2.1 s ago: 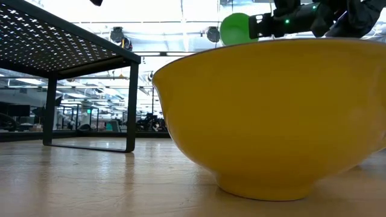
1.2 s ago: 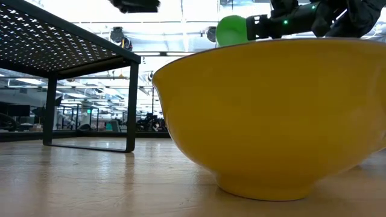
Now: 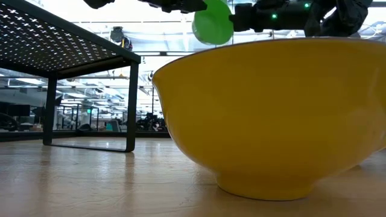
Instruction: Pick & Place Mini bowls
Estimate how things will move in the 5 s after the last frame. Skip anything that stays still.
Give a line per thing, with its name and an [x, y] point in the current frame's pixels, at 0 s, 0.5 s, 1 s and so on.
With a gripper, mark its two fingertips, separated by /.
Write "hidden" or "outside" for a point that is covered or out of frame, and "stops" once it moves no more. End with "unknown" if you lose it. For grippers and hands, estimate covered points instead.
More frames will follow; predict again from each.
green mini bowl: [213, 22] [209, 20] [207, 19] [206, 18] [197, 11] [179, 0] hidden hidden hidden hidden hidden
left gripper: [207, 7]/[203, 2] [198, 12]/[198, 4] [193, 16]/[195, 7] [191, 14]/[193, 10] [185, 10]/[188, 5] outside outside outside outside outside outside
right gripper: [229, 18]/[231, 22] [227, 14]/[229, 19] [226, 13]/[228, 17] [225, 12]/[228, 18] [223, 11]/[231, 21] [229, 20]/[237, 23] stops

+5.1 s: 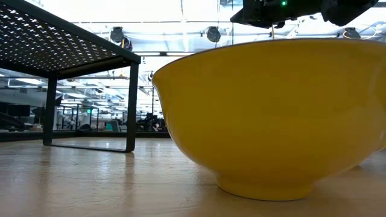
right gripper: [230, 20]/[234, 22] [230, 21]/[238, 24] [229, 23]/[238, 26] [234, 16]/[243, 20] [231, 7]/[237, 10] stops

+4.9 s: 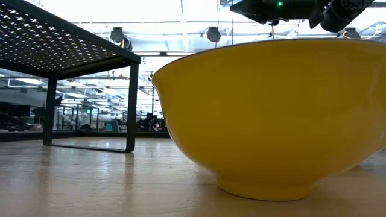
right gripper: [230, 8]/[235, 11] [230, 8]/[235, 11] [230, 9]/[235, 11] [229, 9]/[235, 12] [229, 9]/[235, 12] [229, 9]/[235, 12] [229, 9]/[235, 12] [229, 10]/[236, 14] [230, 14]/[235, 18] [226, 29]/[230, 34] [236, 68]/[243, 71]

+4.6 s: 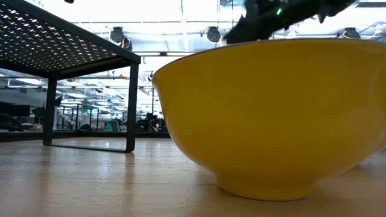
right gripper: [223, 38]/[227, 43] [240, 79]/[249, 82] [257, 101]/[272, 103] [266, 112]/[283, 113] [273, 121]/[291, 121] [279, 127]/[295, 127] [281, 128]/[294, 128] [283, 128]/[291, 128] [283, 127]/[288, 127] [281, 126]/[286, 126] [278, 125]/[283, 125]

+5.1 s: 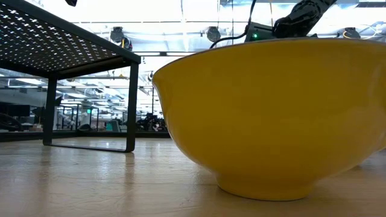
green mini bowl: hidden hidden hidden hidden hidden hidden hidden [210, 46] [207, 40] [204, 36] [200, 36]
left gripper: outside outside outside outside [120, 0]/[120, 0] [122, 2]/[122, 0] [139, 23]/[141, 18] [162, 29]/[169, 24] [173, 32]/[181, 26] [181, 35]/[190, 28] [177, 39]/[186, 34]
right gripper: [277, 125]/[282, 125] [273, 122]/[277, 122] [266, 115]/[270, 115] [259, 107]/[263, 108] [252, 100]/[256, 101] [247, 86]/[252, 88] [237, 68]/[241, 71] [220, 42]/[222, 46] [218, 36]/[221, 39] [217, 31]/[219, 34] [215, 31]/[218, 34]

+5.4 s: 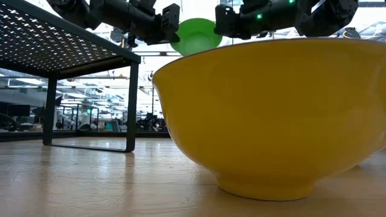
green mini bowl: [196, 38] [190, 41] [185, 30] [157, 8] hidden hidden hidden hidden hidden hidden hidden
right gripper: [213, 30]/[218, 34] [208, 31]/[219, 35] [215, 16]/[224, 22] [224, 18]/[232, 24] [227, 19]/[235, 27] [227, 20]/[235, 28] [227, 16]/[235, 22] stops

